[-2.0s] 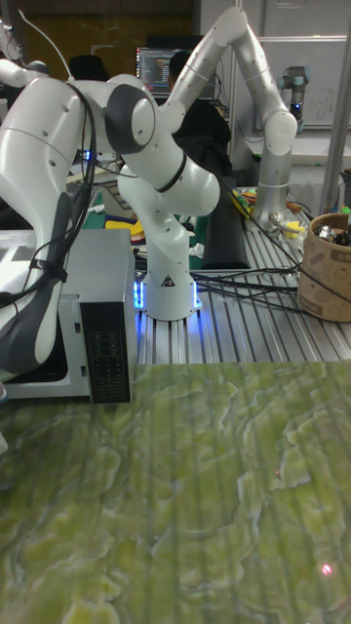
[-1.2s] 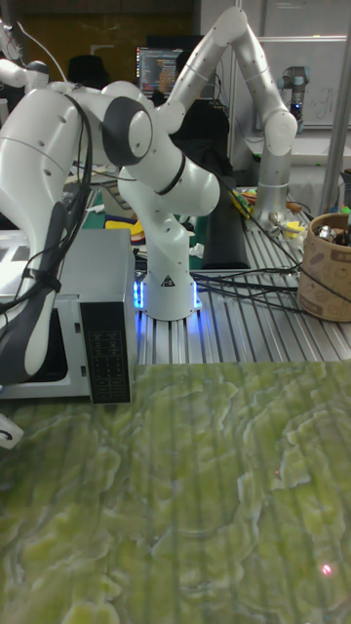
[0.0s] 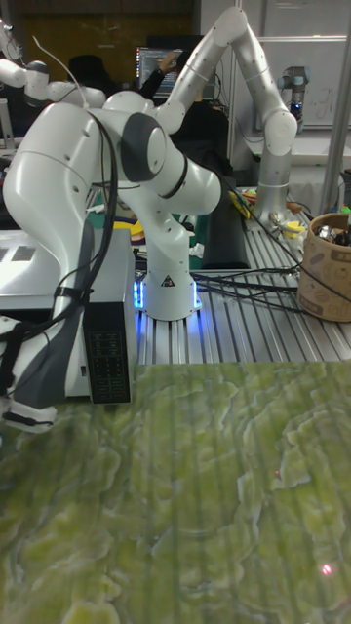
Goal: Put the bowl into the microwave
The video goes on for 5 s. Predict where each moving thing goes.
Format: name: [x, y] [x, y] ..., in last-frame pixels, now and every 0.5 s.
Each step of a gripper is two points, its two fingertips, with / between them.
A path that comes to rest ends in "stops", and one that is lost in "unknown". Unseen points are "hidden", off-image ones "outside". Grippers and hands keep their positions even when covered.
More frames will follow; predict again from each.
white robot gripper: [16, 387]/[11, 386] [15, 385]/[10, 384] [14, 382]/[9, 381] [14, 374]/[9, 373] [15, 370]/[9, 369] [15, 365]/[10, 364] [16, 363]/[10, 362] [16, 362]/[11, 361] [16, 360]/[10, 359] stops

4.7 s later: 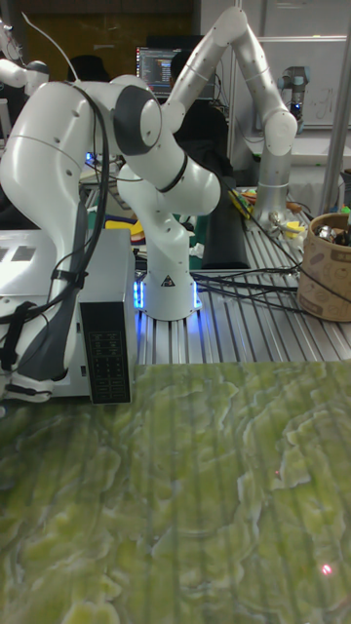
white robot gripper: [15, 358]/[10, 357] [14, 358]/[8, 357] [12, 358]/[6, 357] [8, 361]/[3, 359] [4, 363]/[0, 361] outside outside outside outside outside outside

